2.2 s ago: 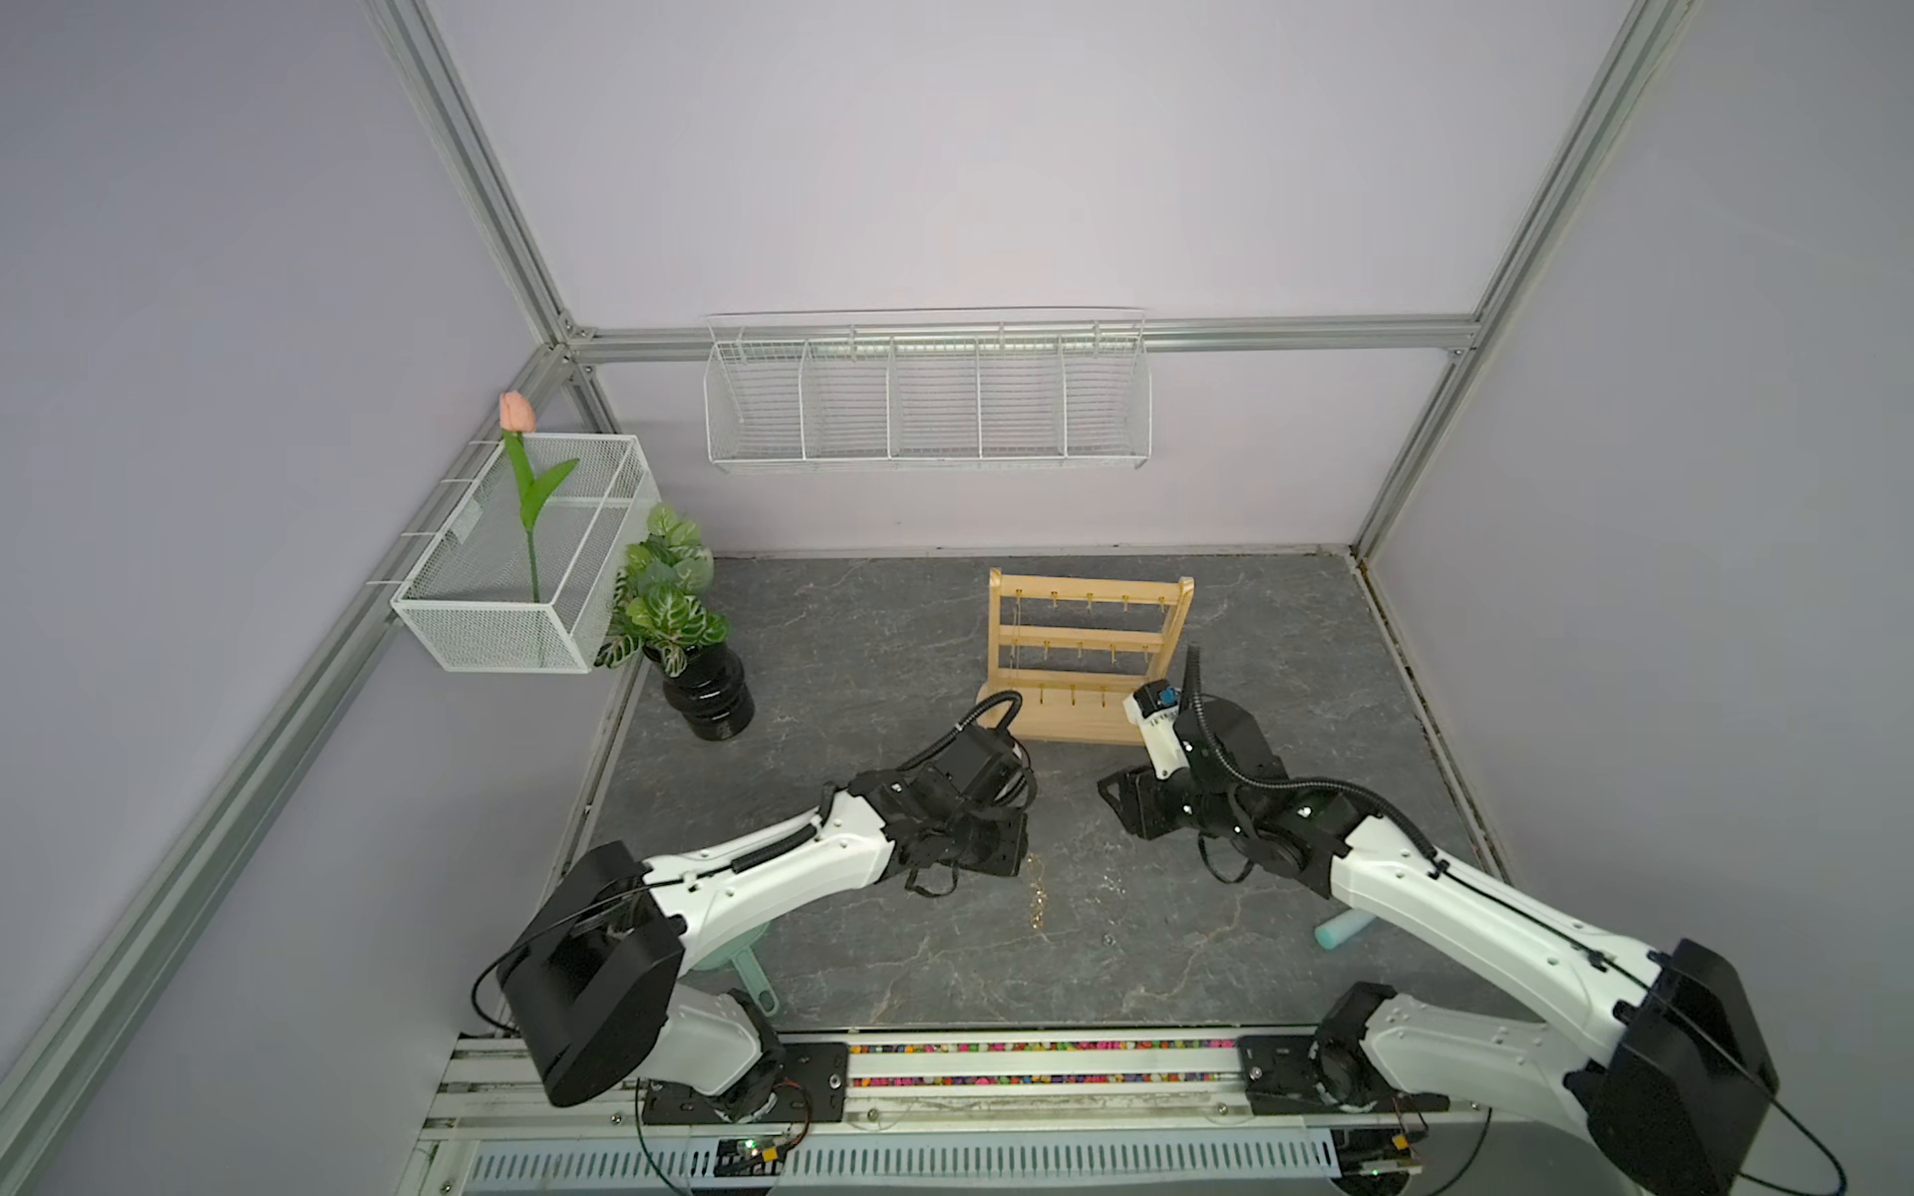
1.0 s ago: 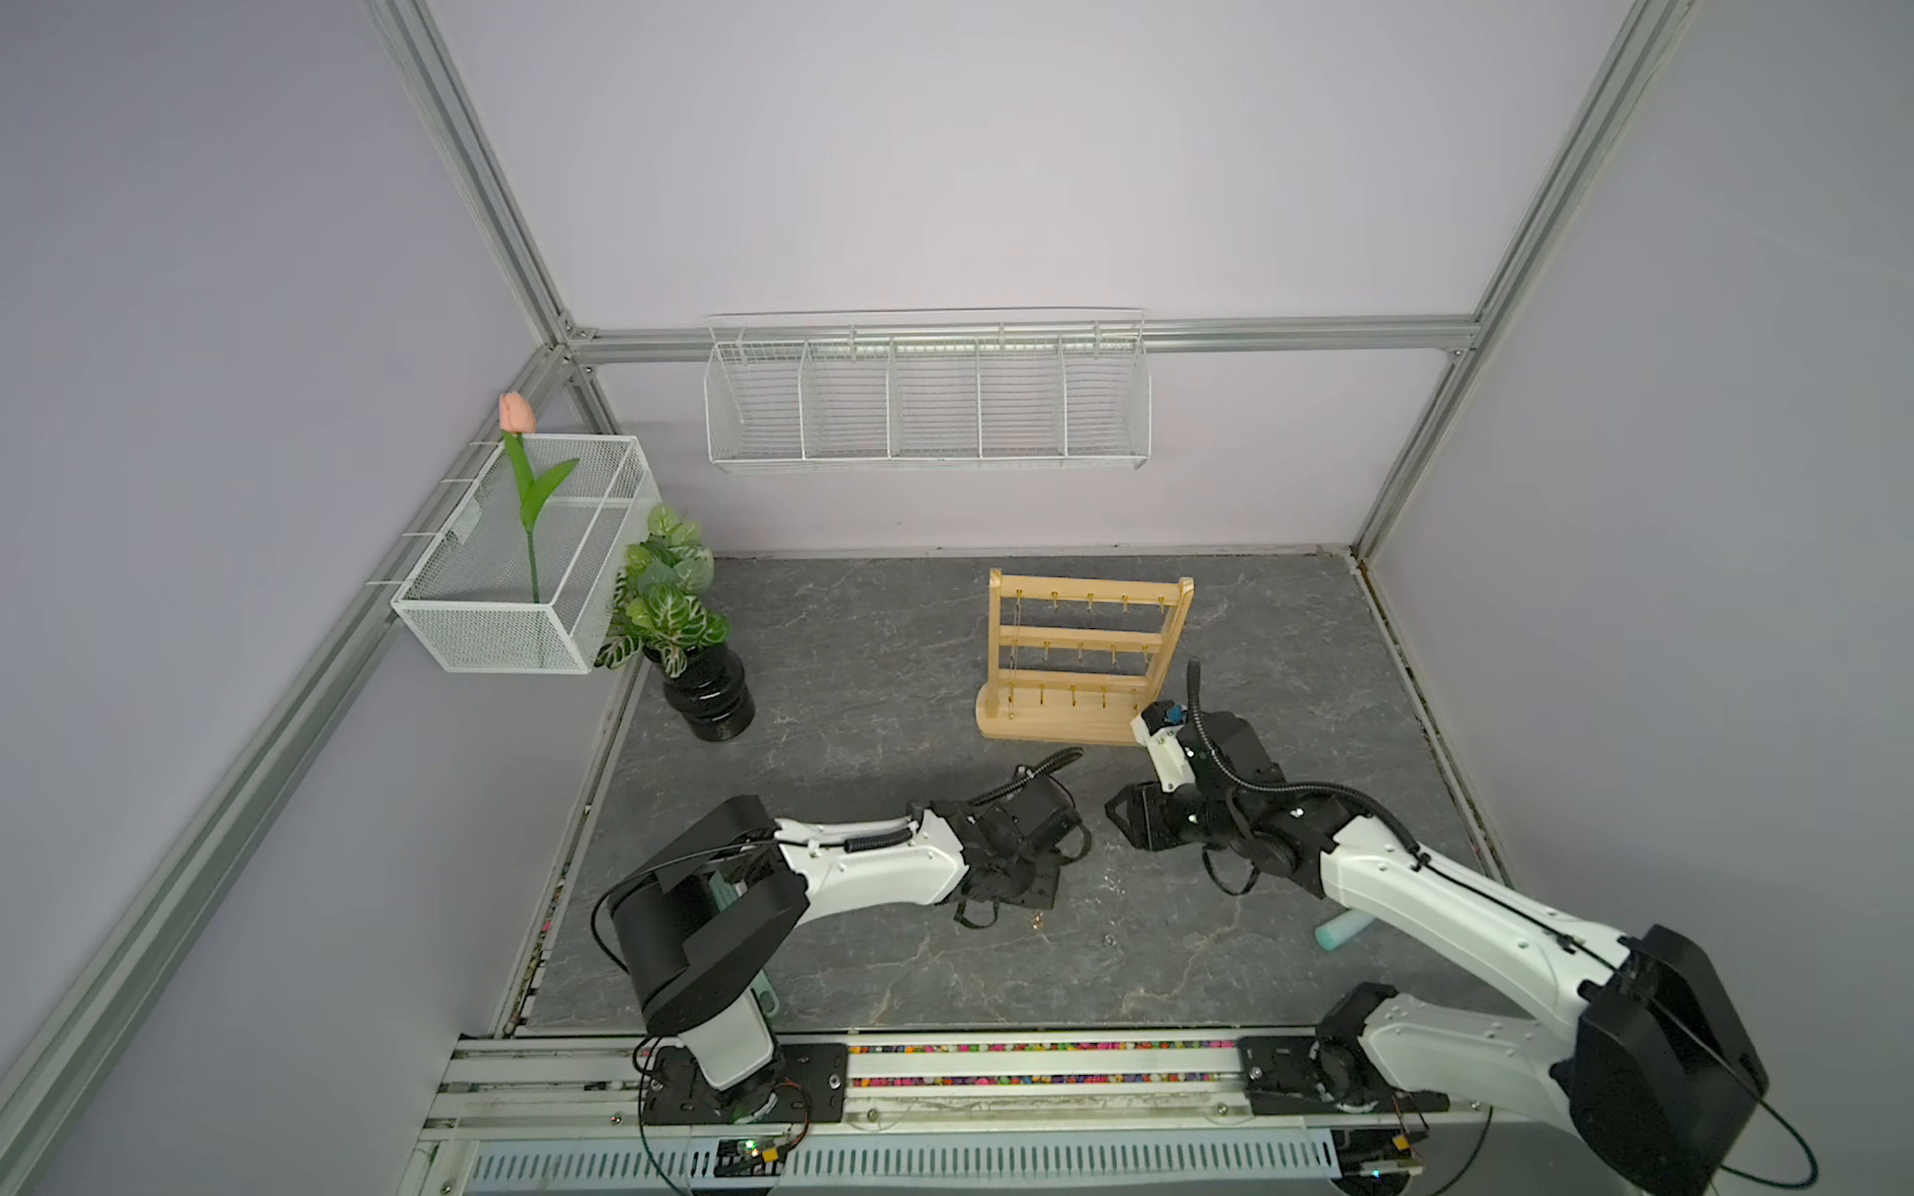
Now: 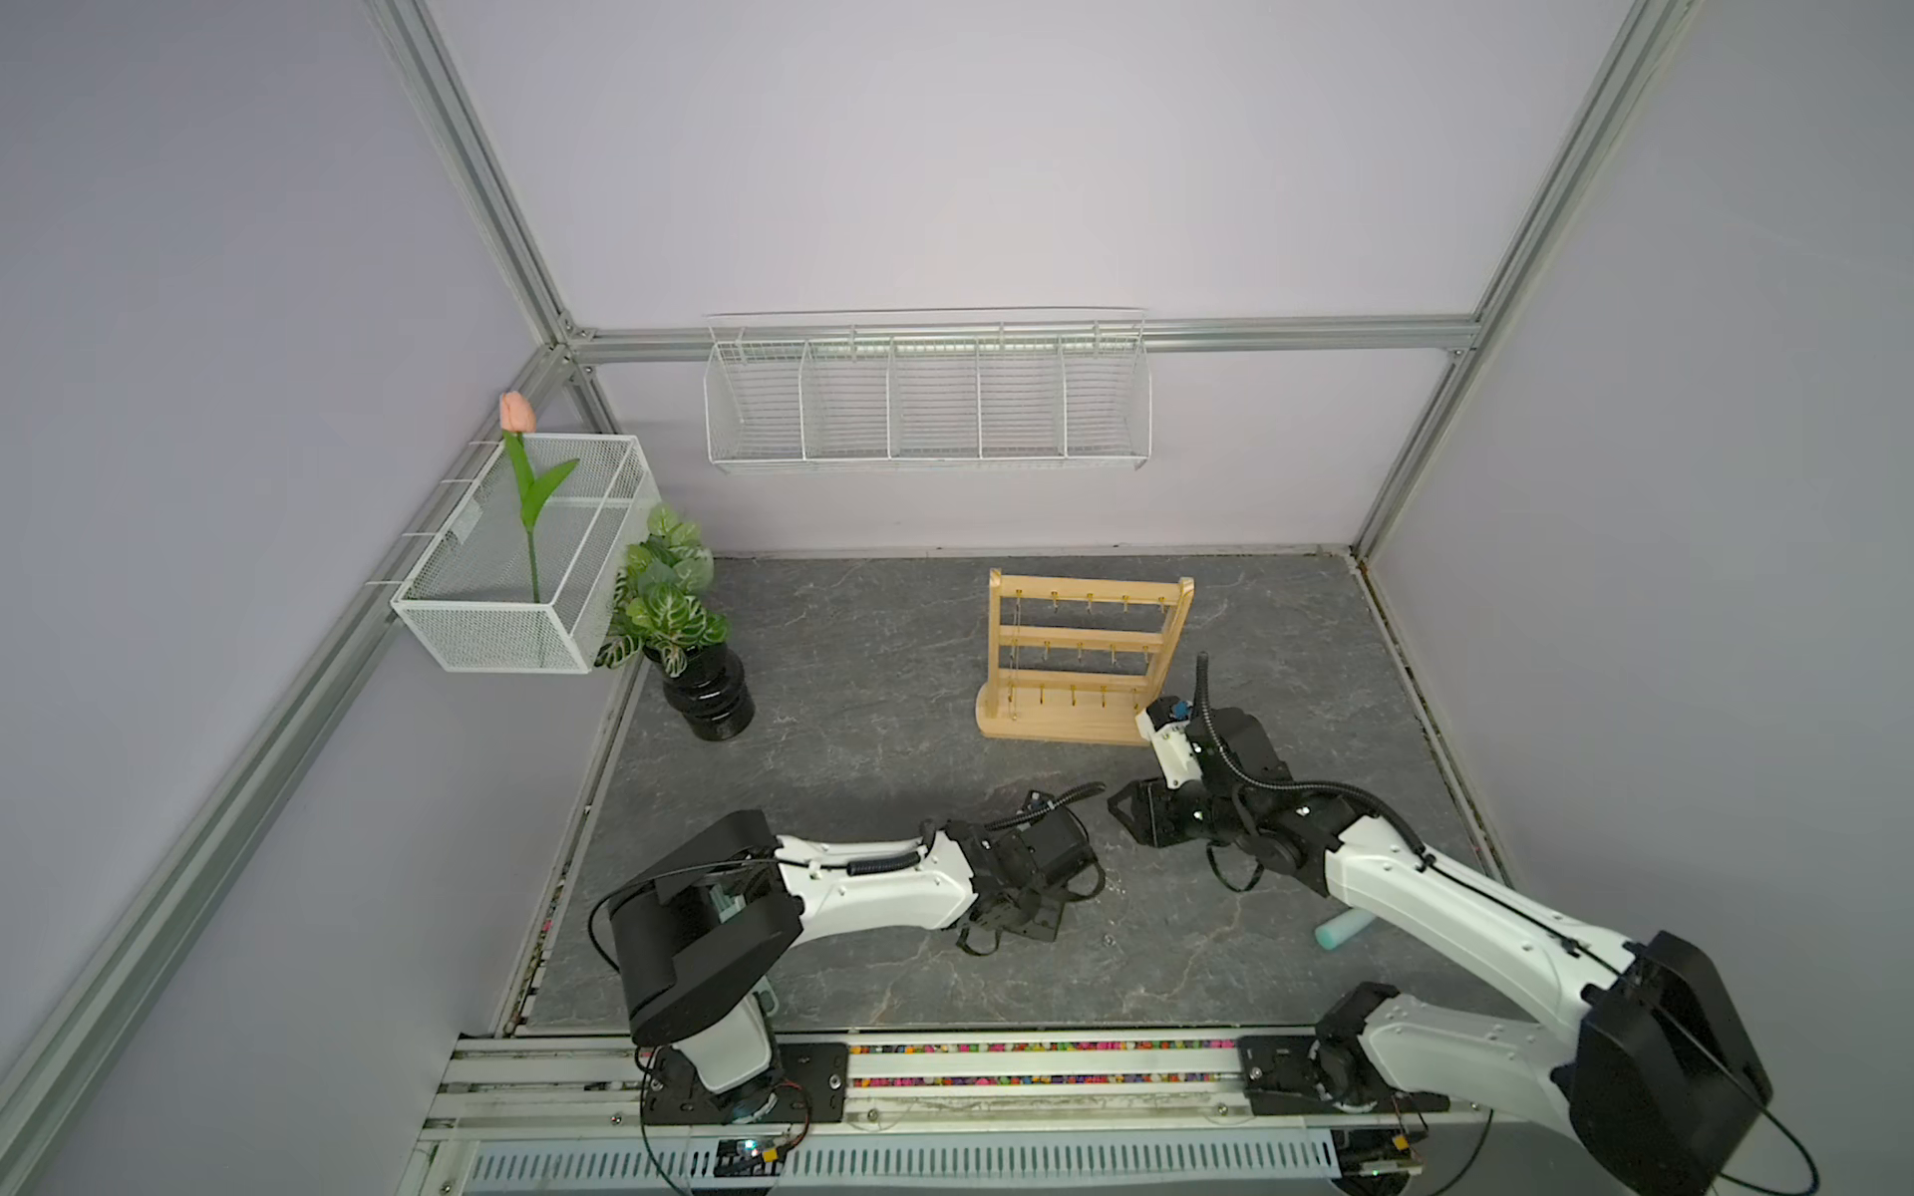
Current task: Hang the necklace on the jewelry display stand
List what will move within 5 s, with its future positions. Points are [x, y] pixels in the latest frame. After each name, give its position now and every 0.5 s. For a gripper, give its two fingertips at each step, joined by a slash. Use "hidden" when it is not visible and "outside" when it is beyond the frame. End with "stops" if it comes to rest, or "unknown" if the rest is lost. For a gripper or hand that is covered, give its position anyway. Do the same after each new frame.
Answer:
robot's left gripper: [1023, 906]/[1038, 911] [1035, 911]/[1039, 913] [1032, 911]/[1033, 911] [1032, 903]/[1033, 904] [1026, 873]/[1027, 873] [997, 899]/[1013, 903] [1008, 906]/[1027, 913] [1017, 912]/[1021, 914] [1008, 901]/[1008, 901] [1006, 883]/[1007, 883] [1000, 869]/[1013, 873]
robot's right gripper: [1107, 803]/[1134, 797] [1108, 800]/[1135, 793] [1107, 801]/[1133, 795] [1106, 801]/[1131, 795] [1078, 849]/[1101, 836] [1068, 853]/[1090, 836] [1068, 847]/[1091, 832] [1074, 838]/[1097, 825] [1075, 837]/[1098, 824] [1067, 845]/[1087, 829] [1042, 863]/[1059, 840]

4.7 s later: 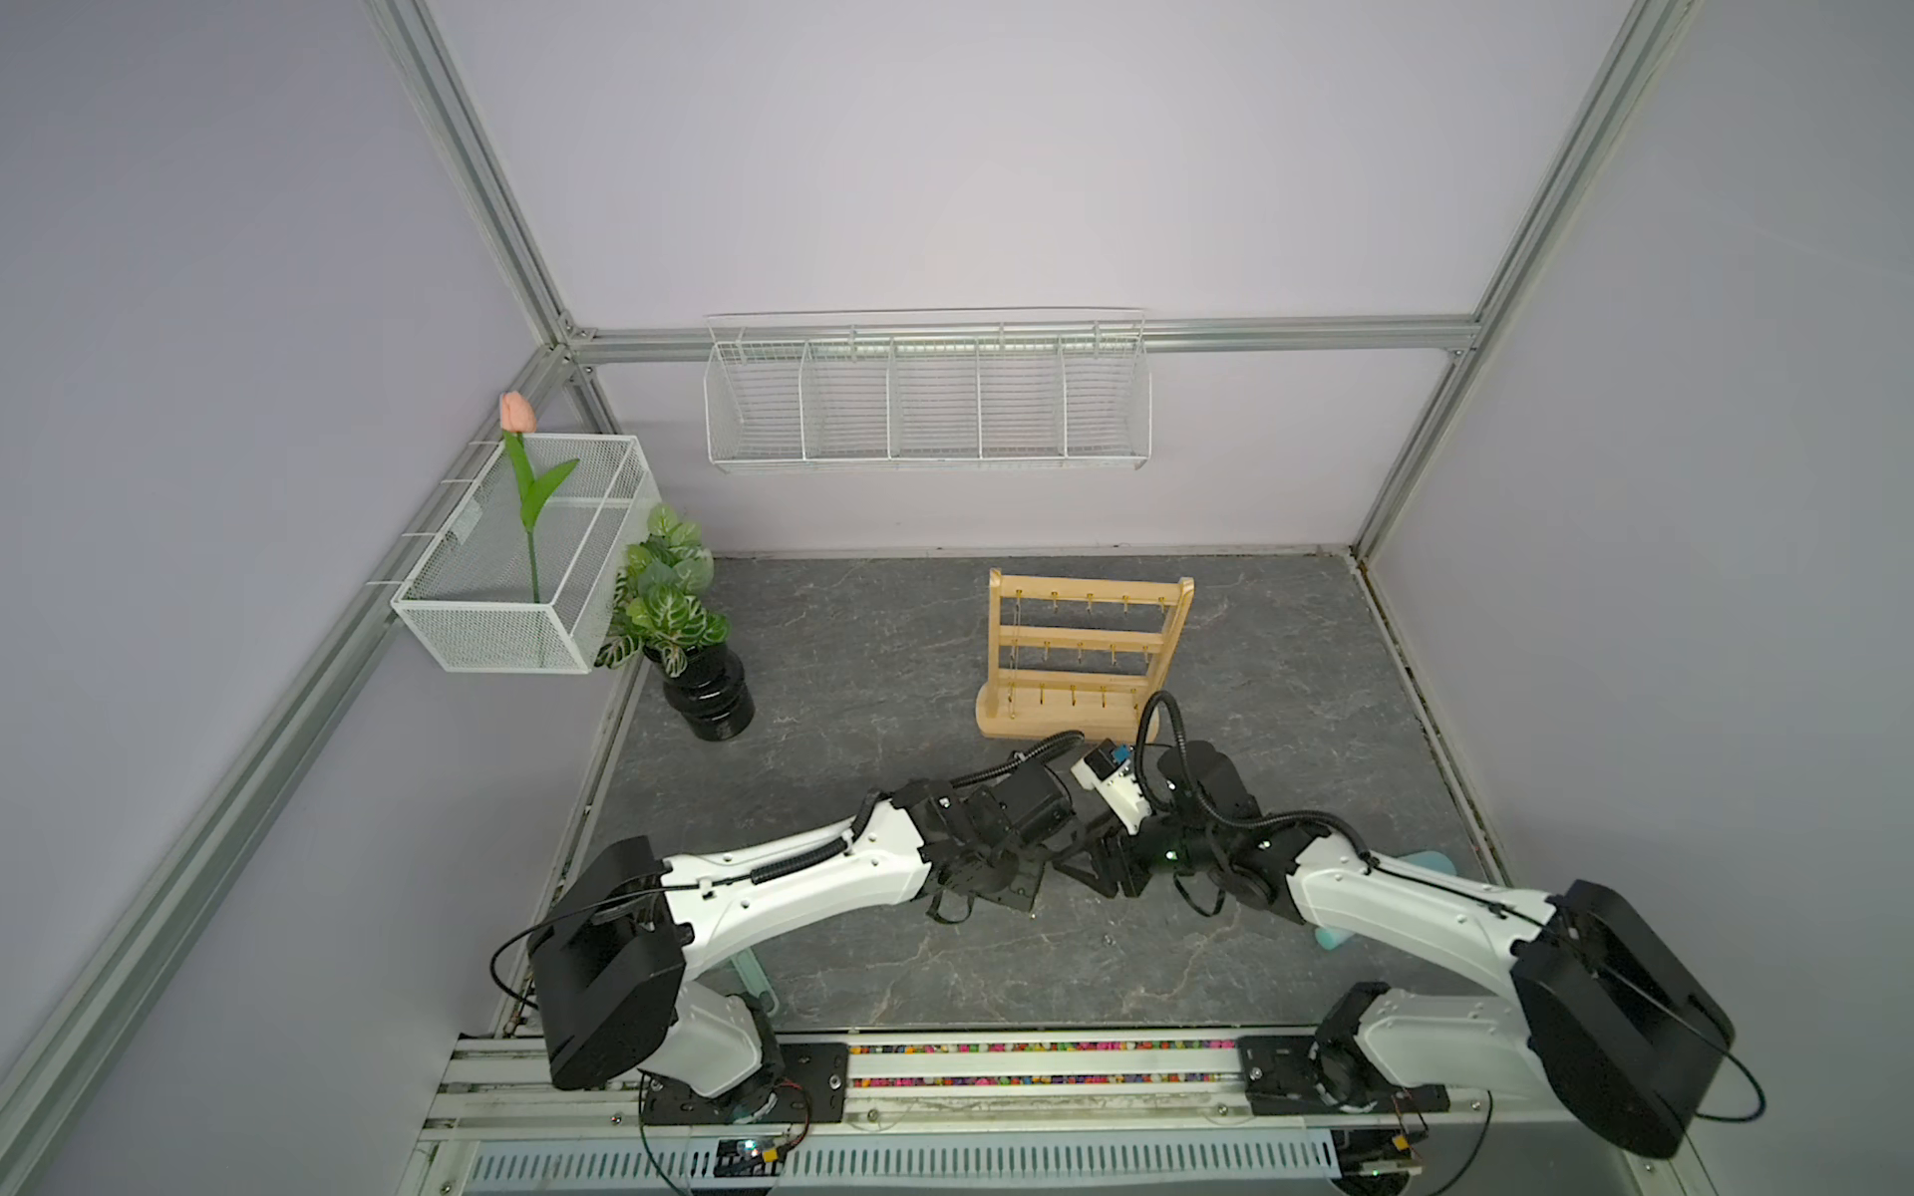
thin gold necklace: [1035, 900] [1035, 900] [1035, 900] hidden hidden hidden hidden [1029, 870] stops
robot's right gripper: [1048, 861]/[1067, 838] [1046, 857]/[1064, 836] [1048, 857]/[1067, 836] [1053, 857]/[1072, 837] [1057, 854]/[1076, 835] [1060, 853]/[1079, 835] [1040, 870]/[1059, 843] [1007, 878]/[1021, 838] [992, 877]/[1000, 843] [989, 861]/[993, 844] [990, 855]/[991, 849]

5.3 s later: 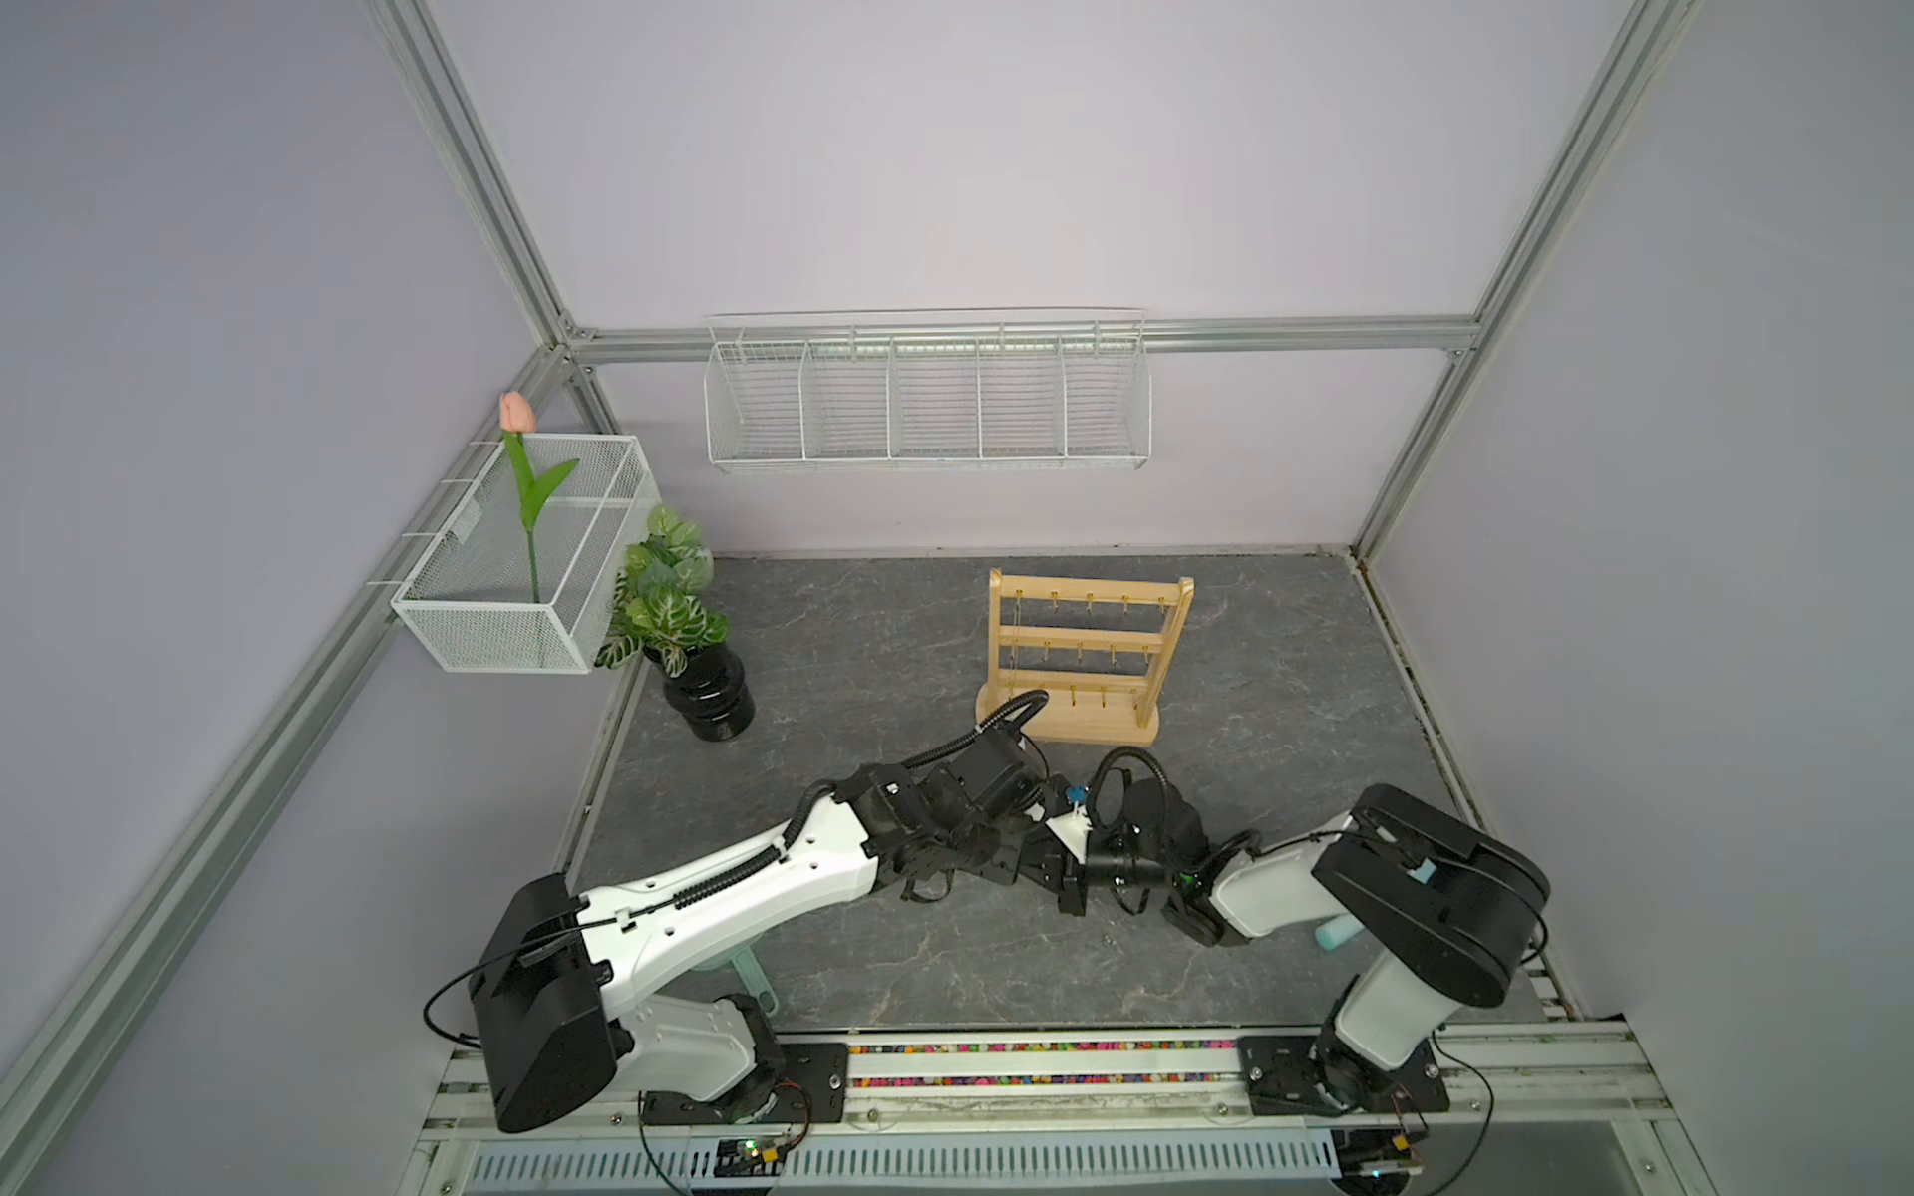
thin gold necklace: [1023, 855] [1003, 828] [998, 801] [996, 773] [998, 757] [997, 753] [994, 752] [991, 749] [1010, 756] [1017, 742] [1018, 738]
robot's left gripper: [1001, 839]/[1002, 839] [976, 813]/[1009, 818] [935, 759]/[974, 764] [970, 763]/[1001, 775] [984, 727]/[1005, 736] [983, 721]/[1008, 730] [989, 717]/[1005, 723] [982, 705]/[983, 706] [990, 652]/[991, 653] [1006, 645]/[1007, 646] [1010, 635]/[1011, 635]
robot's right gripper: [990, 856]/[990, 854] [988, 857]/[988, 855] [988, 791]/[988, 789] [1002, 691]/[1003, 689] [1001, 693]/[1002, 691] [997, 692]/[998, 691] [994, 694]/[995, 693] [995, 707]/[997, 704] [1019, 715]/[1026, 708] [1025, 709]/[1038, 688] [1013, 694]/[1025, 674]

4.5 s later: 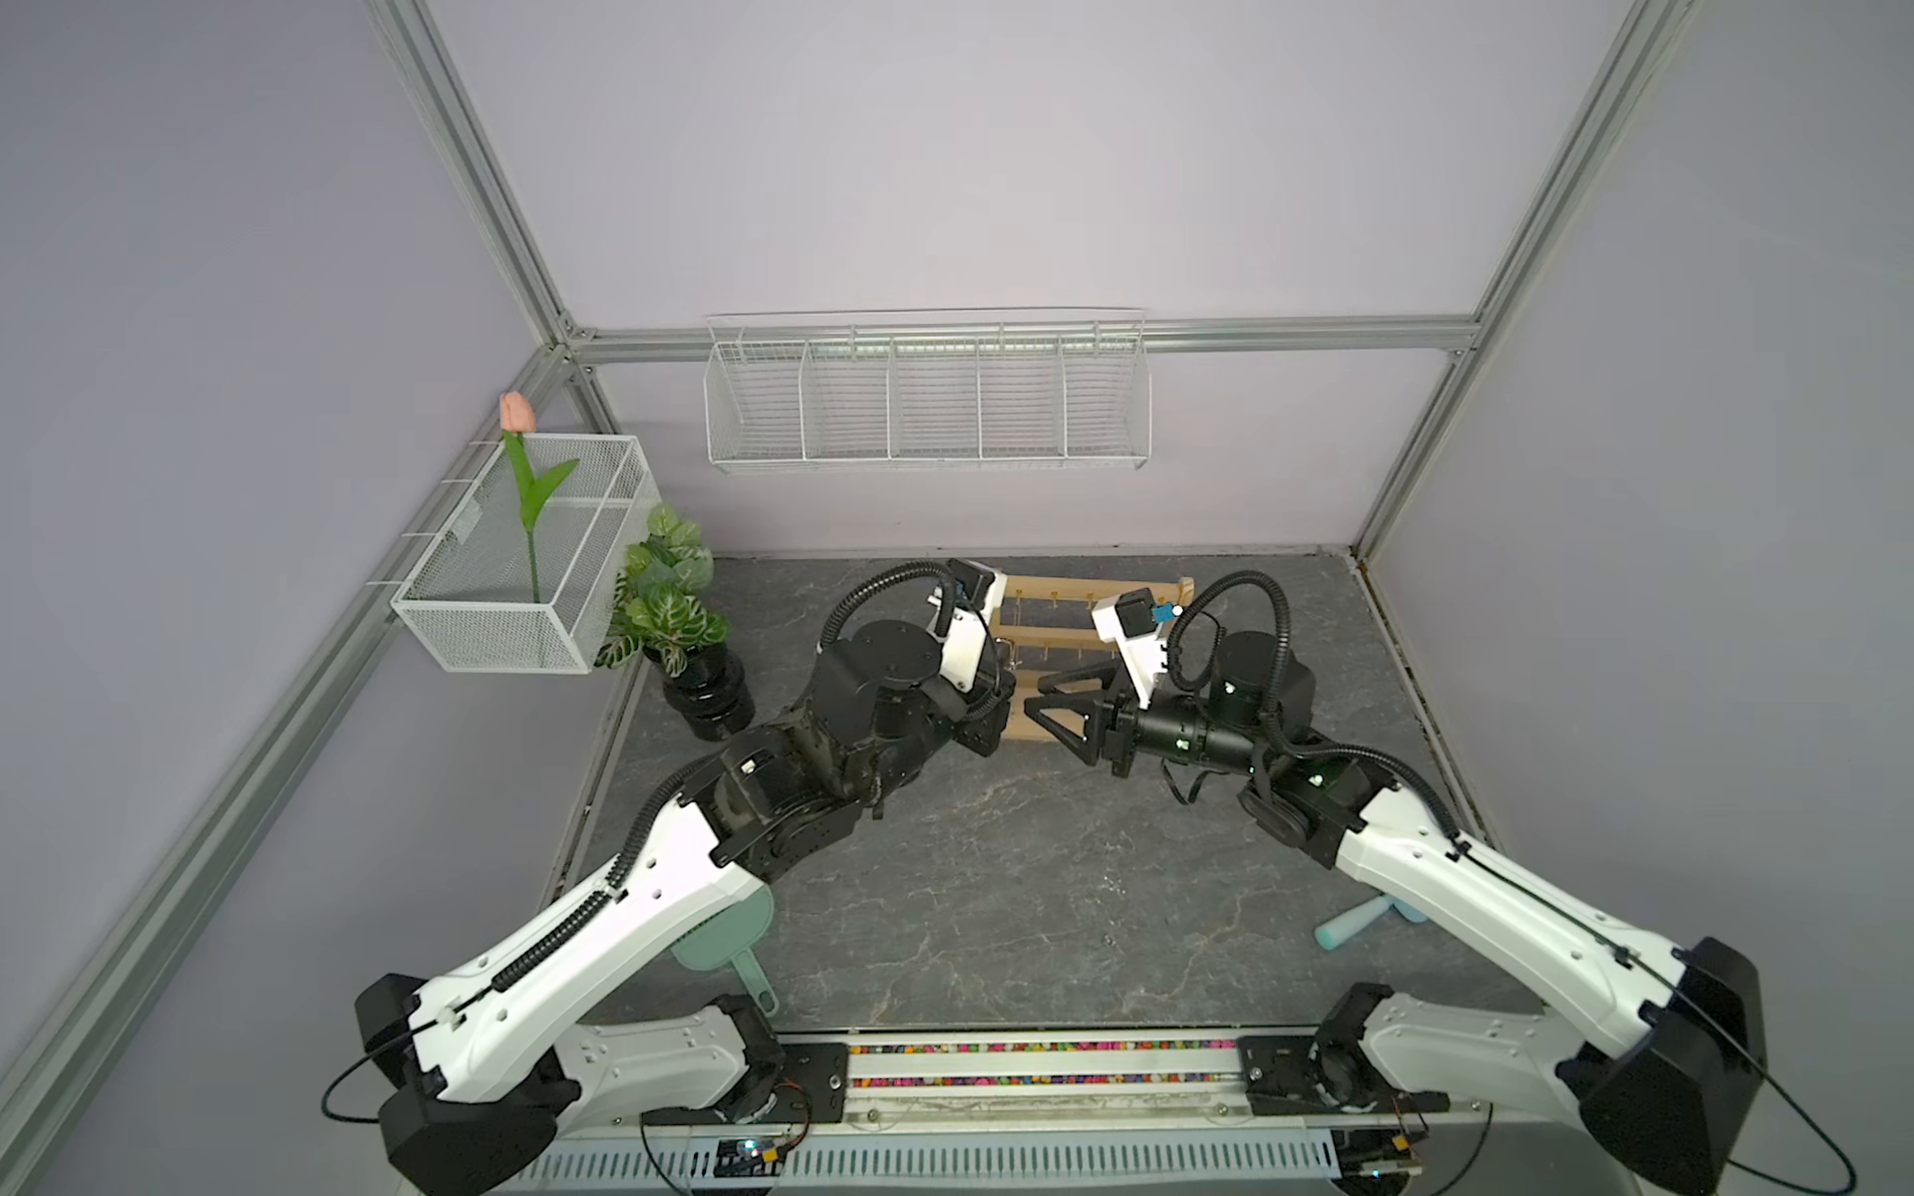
thin gold necklace: [1017, 742] [1018, 738] [1023, 739] [1028, 743] [1024, 739] [1026, 737] [1028, 731] [1030, 723] [1024, 719] [1030, 707] [1054, 682]
robot's left gripper: [1006, 645]/[1007, 646] [1010, 635]/[1011, 635] [1012, 640]/[1013, 640] [1013, 640]/[1013, 640] [1015, 641]/[1016, 642] [1016, 642]/[1017, 642] [1021, 636]/[1022, 637] [1019, 628]/[1020, 628] [1015, 626]/[1016, 626] [1019, 627]/[1020, 627] [1039, 617]/[1040, 617]
robot's right gripper: [1025, 709]/[1038, 688] [1013, 694]/[1025, 674] [1008, 688]/[1020, 666] [1004, 680]/[1016, 660] [1007, 674]/[1018, 655] [1009, 676]/[1021, 657] [1001, 675]/[1014, 657] [1003, 671]/[1011, 660] [1012, 668]/[1015, 664] [1023, 672]/[1025, 671] [1072, 613]/[1074, 611]

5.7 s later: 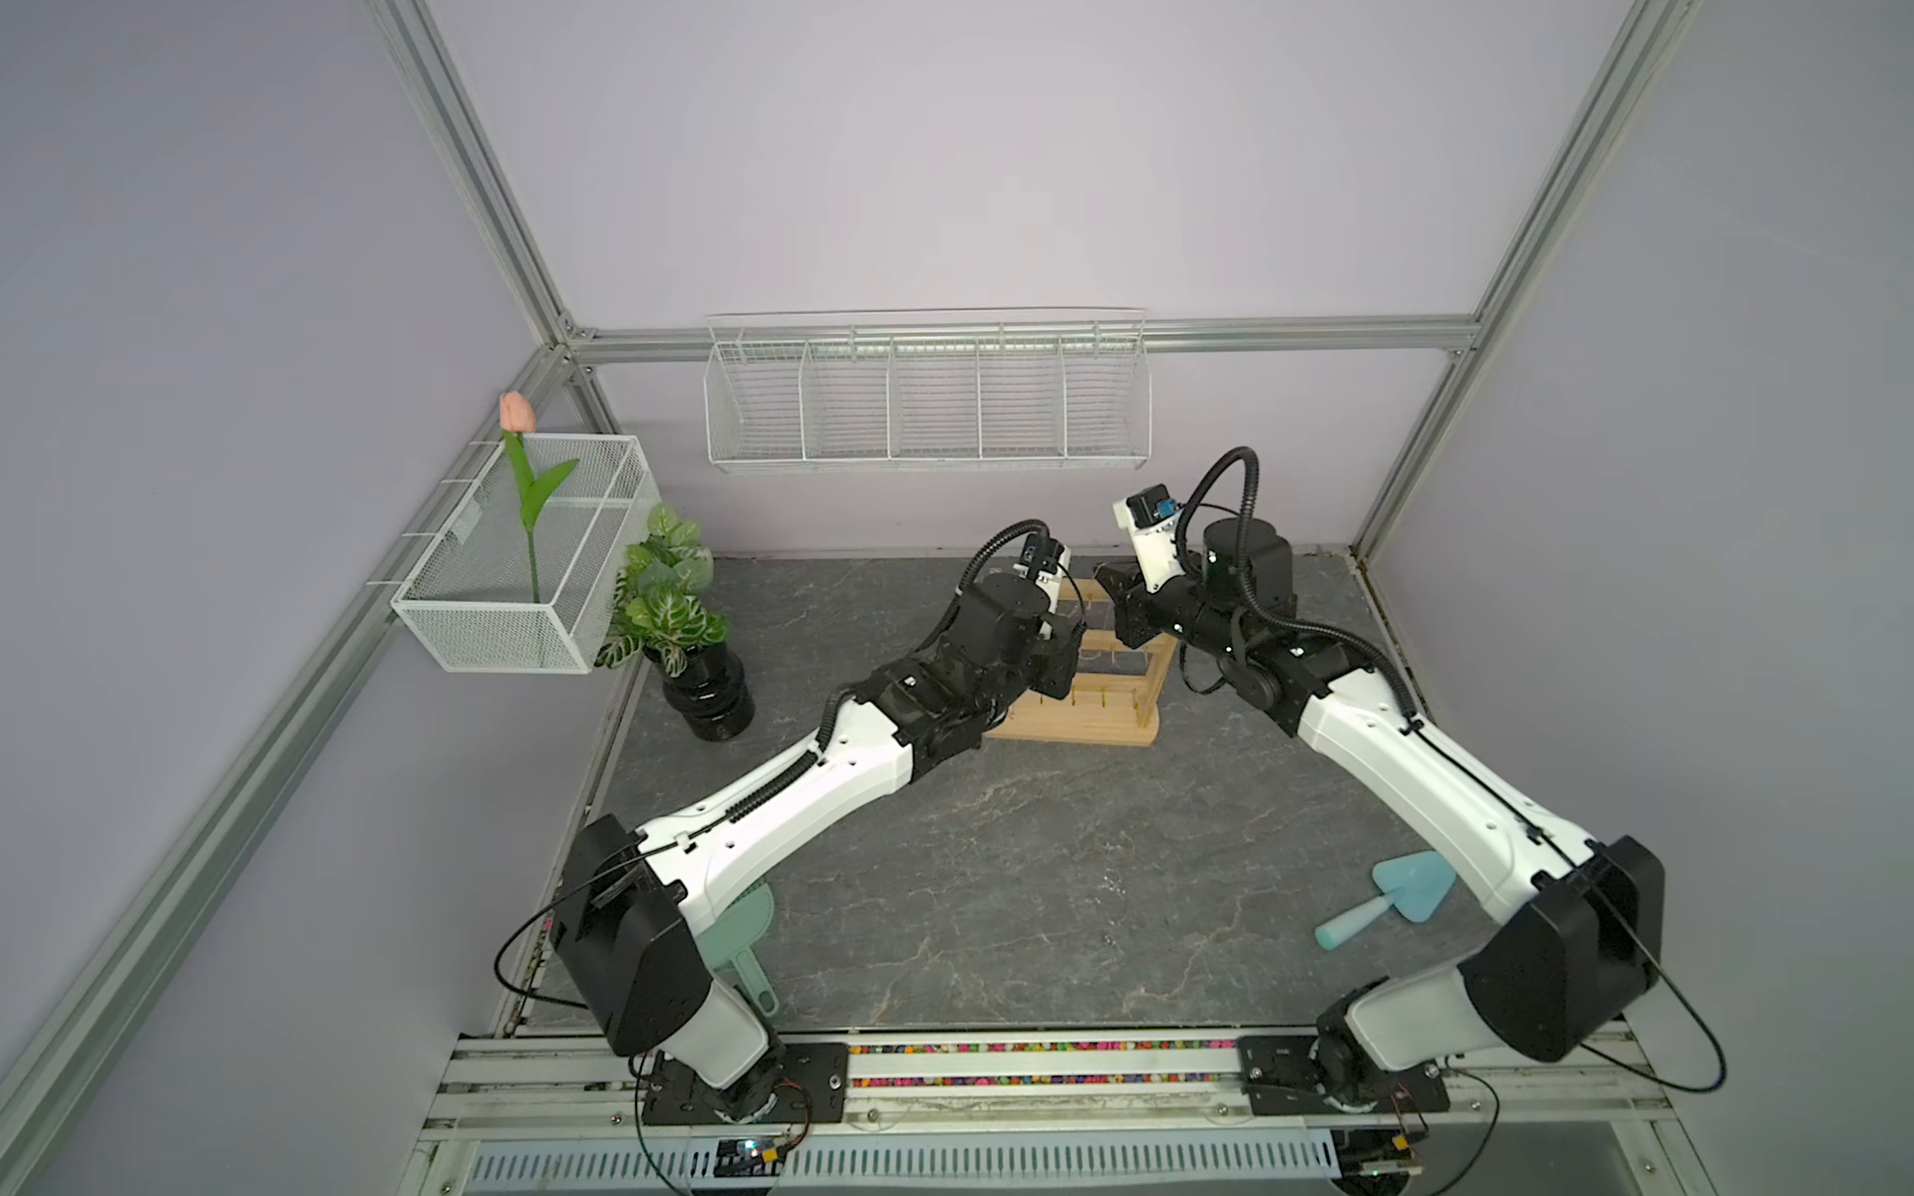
robot's left gripper: [1062, 622]/[1063, 622] [1067, 622]/[1067, 622] [1068, 634]/[1069, 634] [1077, 620]/[1077, 620] [1082, 585]/[1083, 585] [1074, 624]/[1075, 624] [1073, 631]/[1074, 631] [1091, 600]/[1092, 600] [1086, 627]/[1087, 627] [1069, 642]/[1070, 642] [1060, 645]/[1061, 645]

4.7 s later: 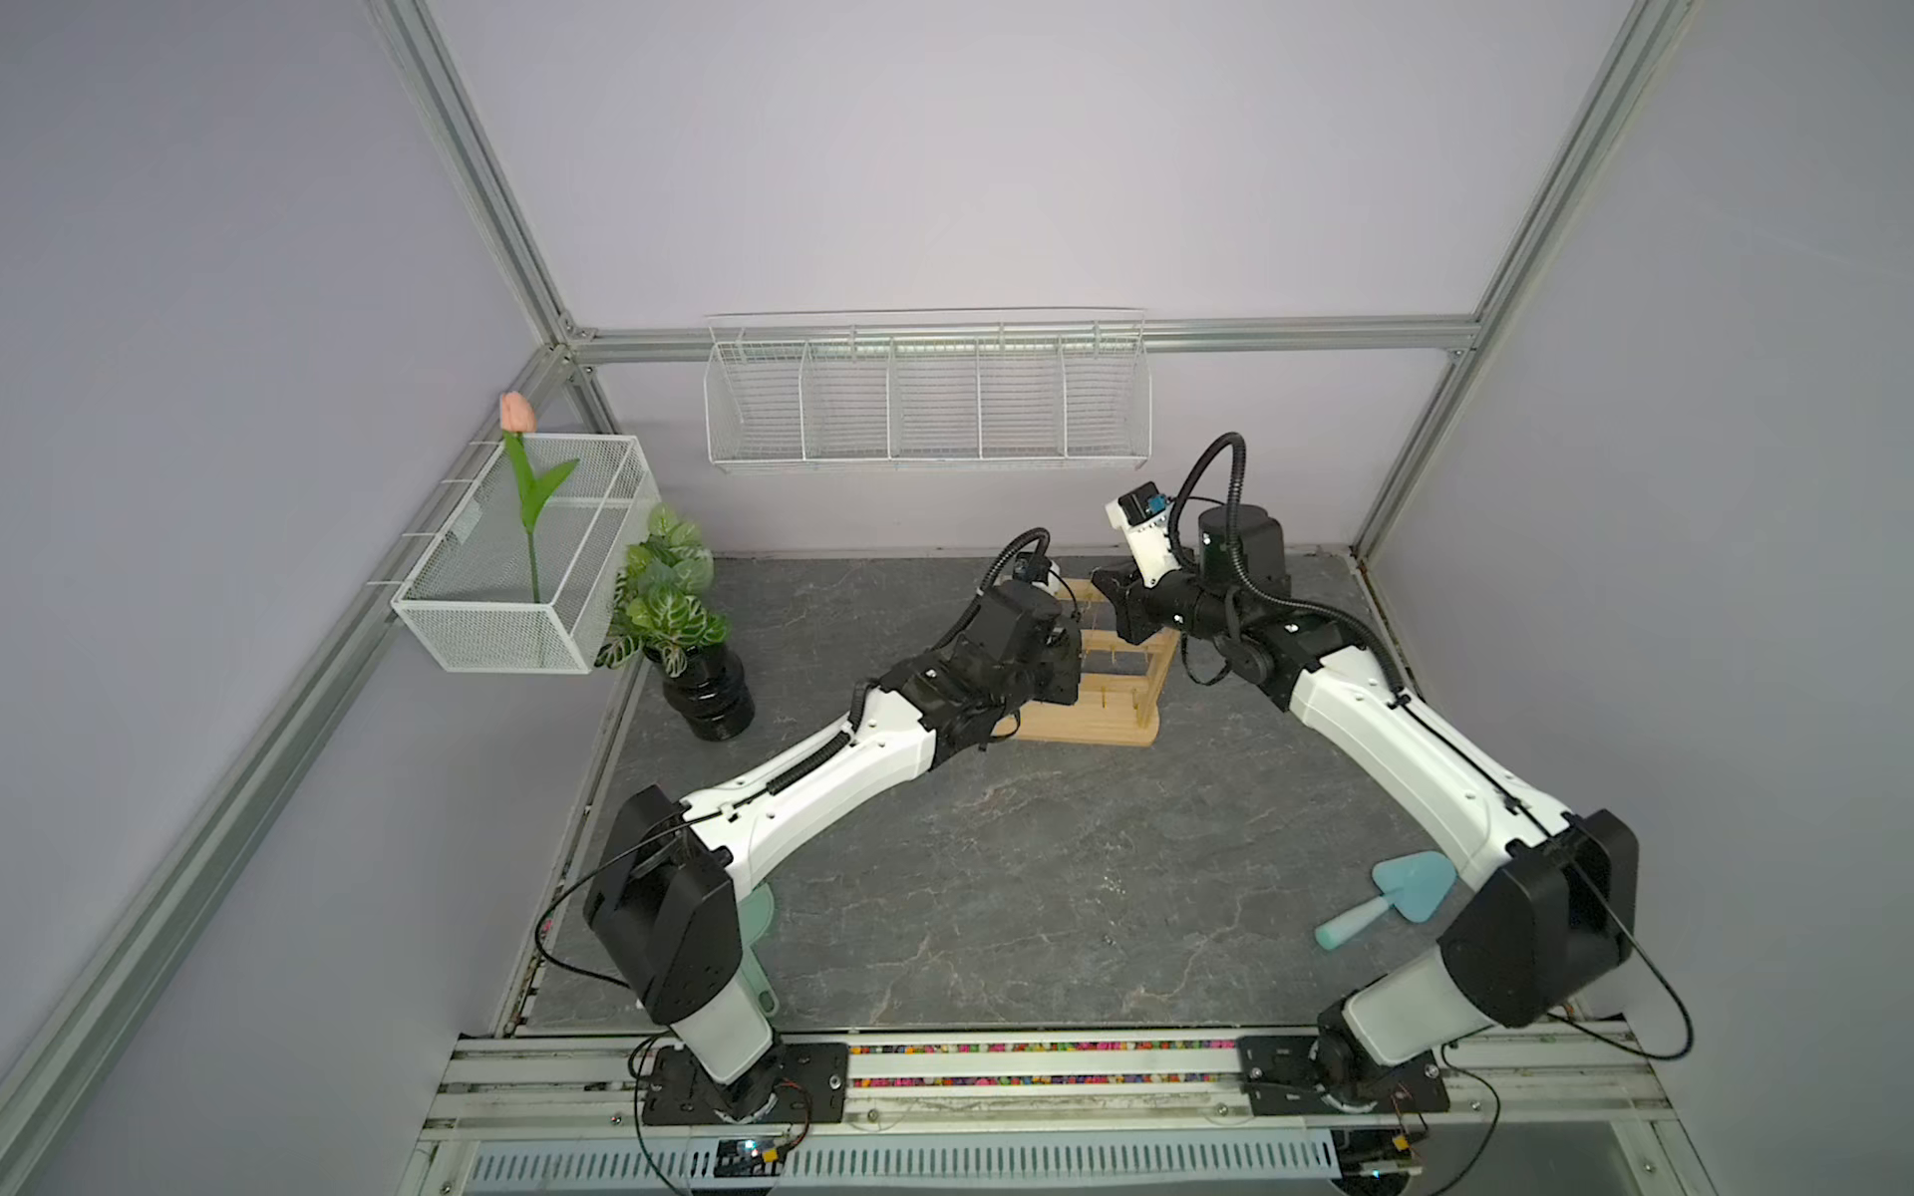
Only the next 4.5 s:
robot's right gripper: [1093, 573]/[1095, 572] [1085, 584]/[1090, 581] [1085, 591]/[1100, 580] [1105, 579]/[1138, 559] [1129, 664]/[1159, 651] [1095, 683]/[1122, 672] [1082, 693]/[1109, 682] [1113, 676]/[1146, 662] [1078, 735]/[1101, 725] [1061, 690]/[1084, 684]

